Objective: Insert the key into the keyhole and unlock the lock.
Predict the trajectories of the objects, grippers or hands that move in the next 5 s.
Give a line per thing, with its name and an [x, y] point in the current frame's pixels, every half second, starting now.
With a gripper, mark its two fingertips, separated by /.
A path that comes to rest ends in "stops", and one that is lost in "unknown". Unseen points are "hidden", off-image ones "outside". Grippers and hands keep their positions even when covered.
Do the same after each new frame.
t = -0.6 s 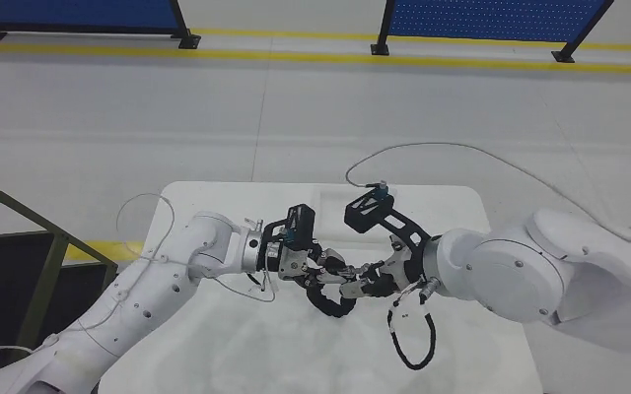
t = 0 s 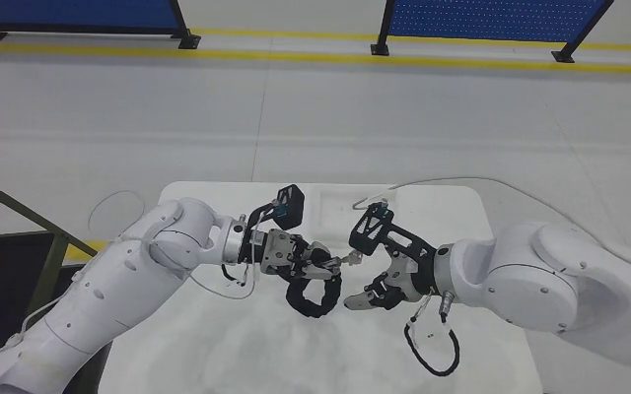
black sleeved chain lock: [314, 283] [312, 287] [310, 291] [312, 294] [314, 297] [311, 294] [309, 290] [311, 302] [311, 315] stops
silver key with ring: [349, 259] [348, 263] [346, 268] [348, 270] [349, 273] [348, 275] [347, 278] [341, 265] [333, 268] [328, 293] [331, 304]
robot's left gripper: [333, 263]/[333, 264] [328, 273]/[328, 273] [329, 274]/[329, 275] [330, 279]/[330, 280] [331, 282]/[331, 282] [332, 283]/[332, 283] [332, 275]/[332, 276] [331, 272]/[331, 273] [310, 274]/[310, 275] [304, 268]/[308, 289] [295, 186]/[300, 244]
robot's right gripper: [345, 309]/[381, 248] [344, 301]/[376, 231] [354, 315]/[366, 235] [354, 285]/[358, 255] [353, 278]/[354, 261] [350, 279]/[350, 278] [342, 279]/[343, 278] [338, 275]/[341, 267] [342, 297]/[364, 237] [340, 286]/[360, 220] [348, 226]/[368, 160]

